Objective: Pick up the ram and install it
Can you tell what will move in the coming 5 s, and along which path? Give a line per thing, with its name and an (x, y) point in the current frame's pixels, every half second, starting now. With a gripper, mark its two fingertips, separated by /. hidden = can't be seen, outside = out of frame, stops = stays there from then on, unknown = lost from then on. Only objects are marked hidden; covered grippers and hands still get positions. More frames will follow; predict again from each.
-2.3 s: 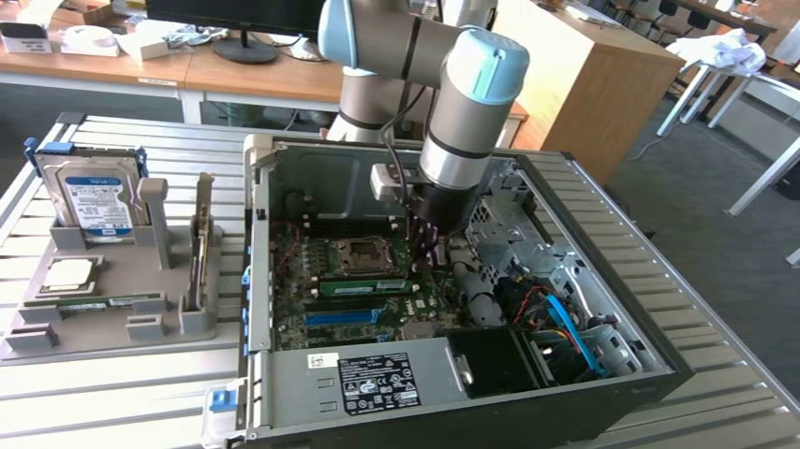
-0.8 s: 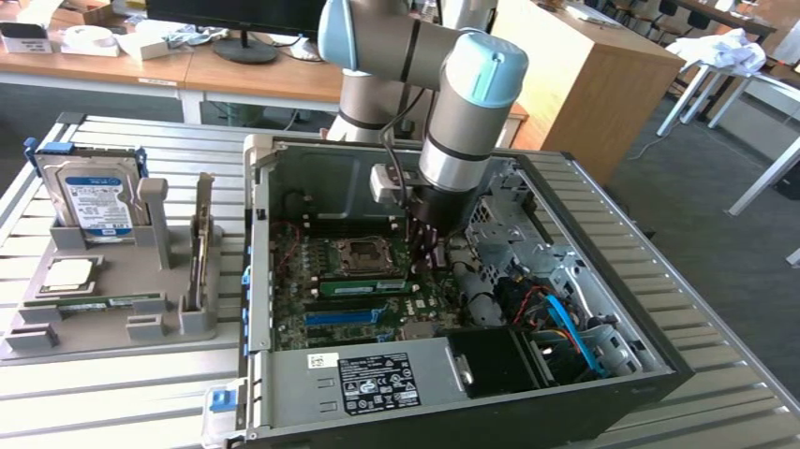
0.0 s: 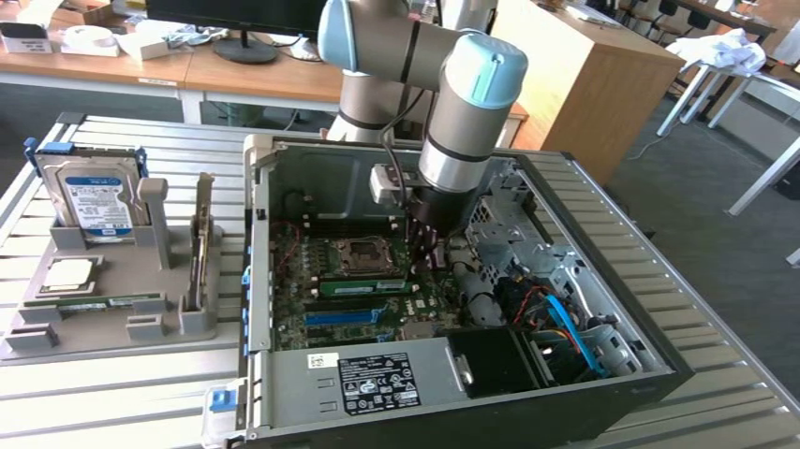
gripper: (412, 280)/(412, 280) (412, 281)/(412, 281) (412, 281)/(412, 281) (411, 282)/(411, 282) (411, 282)/(411, 282) (412, 280)/(412, 281) (414, 274)/(414, 274) (417, 267)/(417, 267) (418, 264)/(418, 264) (416, 264)/(416, 264) (407, 264)/(407, 264)

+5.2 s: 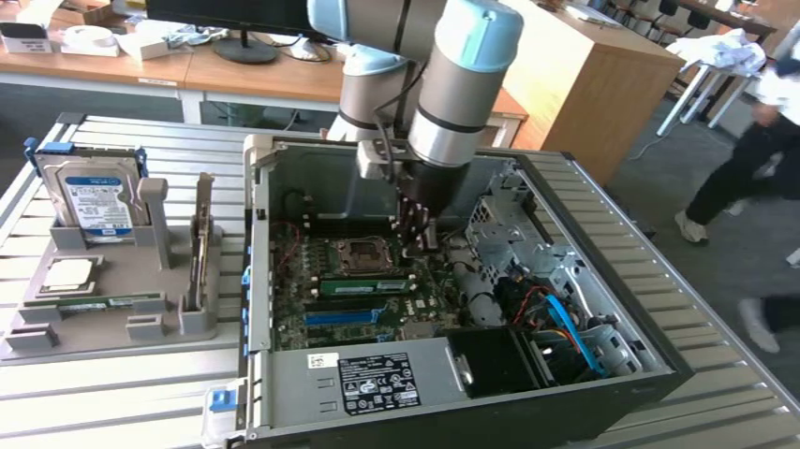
gripper: (403, 265)/(403, 265) (390, 265)/(390, 265) (379, 266)/(379, 266) (369, 266)/(369, 266) (361, 267)/(361, 267) (359, 267)/(359, 267) stops

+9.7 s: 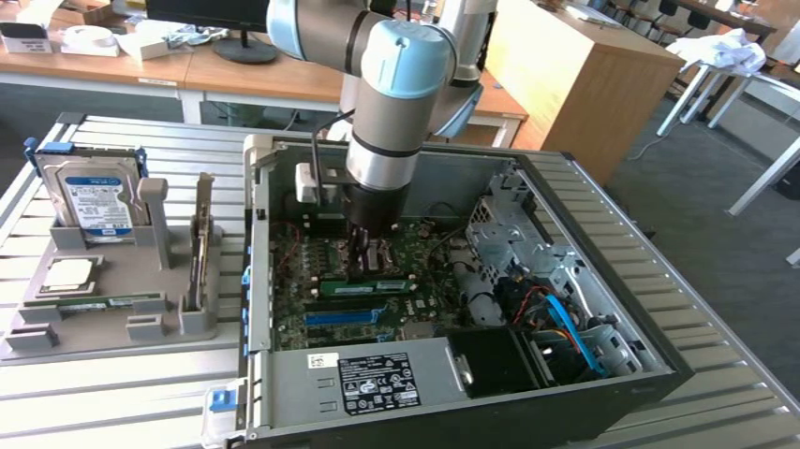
gripper: (354, 283)/(354, 283) (354, 283)/(354, 283) (354, 284)/(354, 284) (354, 284)/(354, 284) (354, 284)/(354, 284) (354, 284)/(354, 284) (354, 284)/(354, 285) (354, 283)/(354, 283) (355, 278)/(355, 279) (357, 272)/(357, 272) (358, 264)/(358, 264)

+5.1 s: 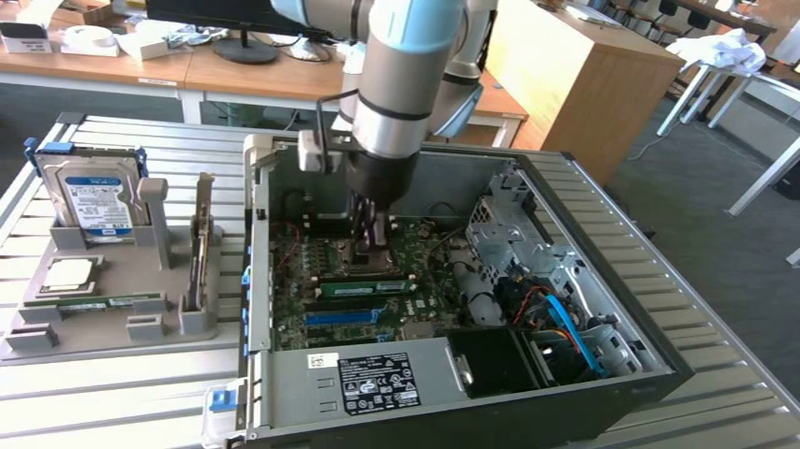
gripper: (359, 262)/(359, 262) (361, 254)/(361, 254) (362, 246)/(362, 246) (364, 238)/(364, 239) (365, 232)/(365, 232) (367, 227)/(367, 227) (368, 222)/(368, 222) (368, 221)/(368, 221) (373, 221)/(373, 221) (384, 221)/(384, 222) (391, 222)/(391, 222)

